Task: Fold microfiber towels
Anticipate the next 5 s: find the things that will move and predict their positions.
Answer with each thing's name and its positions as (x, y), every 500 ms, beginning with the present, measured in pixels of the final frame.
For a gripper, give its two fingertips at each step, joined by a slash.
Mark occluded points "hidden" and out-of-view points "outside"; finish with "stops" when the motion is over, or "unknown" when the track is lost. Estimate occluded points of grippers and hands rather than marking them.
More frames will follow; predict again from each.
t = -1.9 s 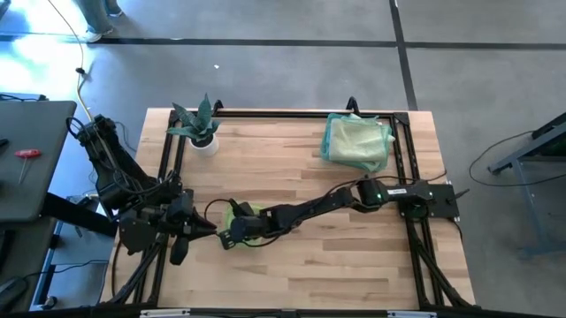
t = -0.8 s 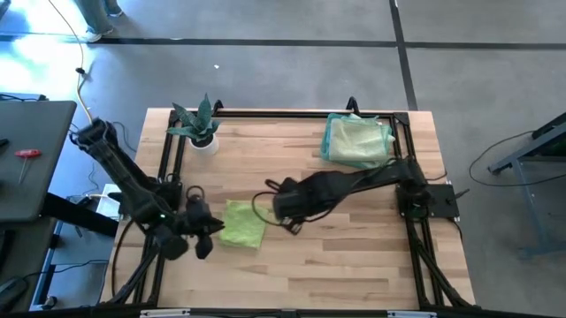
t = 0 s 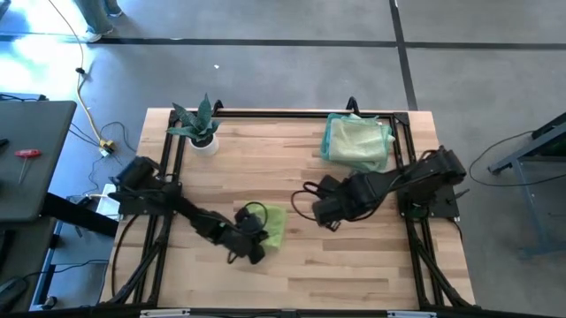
lime green microfiber towel: (263, 226) (304, 206) (310, 204) (309, 211) (308, 211) (306, 211) (305, 203) (304, 194) (318, 177) (336, 157) (355, 137)
robot's left gripper: (264, 234)/(265, 236) (306, 214)/(306, 214) (314, 207)/(314, 207) (297, 206)/(297, 207) (295, 210)/(295, 211) (296, 211)/(296, 212) (296, 211)/(296, 212) (298, 199)/(298, 200) (286, 159)/(287, 160) (278, 143)/(279, 144) (278, 135)/(279, 137)
robot's right gripper: (332, 204)/(339, 193) (341, 213)/(349, 207) (328, 209)/(337, 208) (323, 201)/(331, 203) (322, 208)/(330, 211) (315, 204)/(323, 207) (319, 206)/(319, 206) (318, 193)/(318, 193) (317, 160)/(317, 160) (348, 134)/(348, 134) (367, 126)/(367, 126)

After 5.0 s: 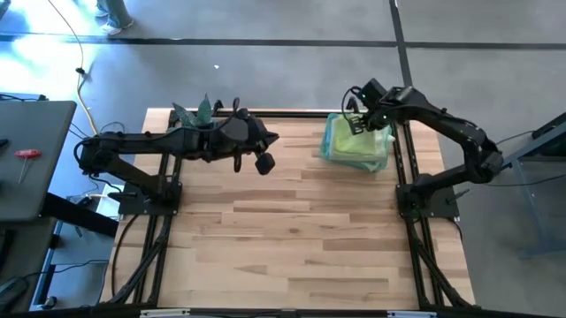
robot's left gripper: (278, 135)/(279, 137) (279, 133)/(280, 134) (278, 130)/(278, 131) (248, 115)/(249, 116) (223, 119)/(224, 120) (227, 127)/(228, 128) (239, 140)/(240, 141) (235, 151)/(235, 151) (229, 155)/(230, 155) (235, 173)/(236, 174) (239, 180)/(239, 181)
robot's right gripper: (367, 126)/(367, 126) (369, 132)/(372, 131) (371, 112)/(381, 108) (360, 97)/(370, 91) (357, 133)/(364, 127) (343, 160)/(346, 153) (341, 171)/(343, 165) (341, 174)/(344, 167) (343, 174)/(347, 167) stops

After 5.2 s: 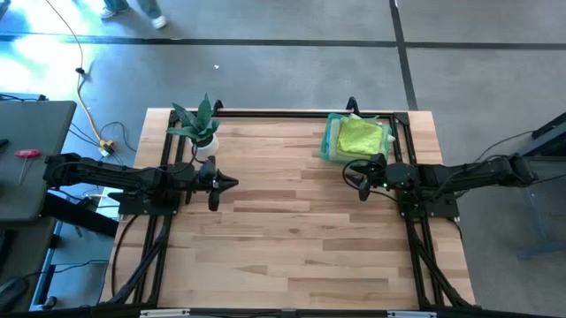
robot's left gripper: (239, 182)/(239, 183) (235, 177)/(235, 178) (229, 171)/(229, 172) (218, 160)/(218, 161) (213, 151)/(213, 151) (209, 141)/(209, 141) (205, 133)/(206, 134) (203, 130)/(204, 130) (201, 127)/(202, 128) (201, 126)/(201, 127) (181, 111)/(182, 111)
robot's right gripper: (345, 174)/(349, 168) (345, 174)/(349, 168) (345, 174)/(349, 168) (345, 174)/(349, 168) (345, 174)/(349, 168) (348, 171)/(351, 164) (354, 165)/(357, 159) (361, 160)/(363, 154) (355, 161)/(359, 156) (363, 147)/(367, 143) (381, 126)/(388, 126)

